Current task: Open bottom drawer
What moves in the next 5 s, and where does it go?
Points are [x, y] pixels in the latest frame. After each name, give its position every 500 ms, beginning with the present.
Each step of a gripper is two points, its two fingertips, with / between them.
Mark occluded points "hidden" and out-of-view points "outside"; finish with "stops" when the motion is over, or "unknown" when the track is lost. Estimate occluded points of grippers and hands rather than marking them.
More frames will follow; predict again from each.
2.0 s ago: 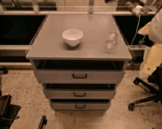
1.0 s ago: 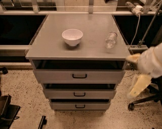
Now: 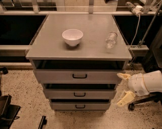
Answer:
white robot gripper with yellow fingers: [117, 74]/[117, 105] [112, 87]/[107, 114] [106, 94]/[101, 113] [103, 98]/[99, 109] [100, 100]/[98, 107] [97, 102]/[96, 105] [96, 103]/[96, 104] [93, 110]/[93, 111] [91, 116]/[91, 117] [93, 114]/[92, 115] [92, 112]/[91, 113]

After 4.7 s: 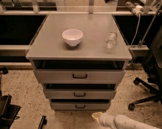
gray drawer with black handle: [80, 105] [80, 105] [80, 105] [80, 105] [80, 105] [80, 105] [80, 105] [80, 105] [80, 106] [80, 107] [80, 108]
white robot gripper with yellow fingers: [93, 114]/[92, 115] [91, 111]/[91, 112] [91, 106]/[91, 107] [92, 102]/[92, 103] [92, 100]/[92, 101] [92, 99]/[91, 100] [92, 99]/[91, 100] [92, 100]/[91, 101] [92, 101]/[91, 102] [92, 101]/[92, 102] [93, 103]/[92, 104]

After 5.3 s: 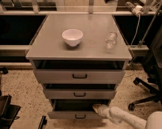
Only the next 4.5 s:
gray drawer with black handle: [80, 109] [80, 109] [80, 110] [80, 110] [81, 112] [80, 113] [80, 115] stops
white robot gripper with yellow fingers: [93, 105]/[93, 106] [94, 106]/[94, 107] [95, 107]/[94, 108] [96, 109]/[95, 110] [96, 112]/[96, 114] [96, 116]/[96, 117] [96, 121]/[96, 122] [99, 120]/[98, 121] [100, 118]/[98, 122] [101, 117]/[97, 123]

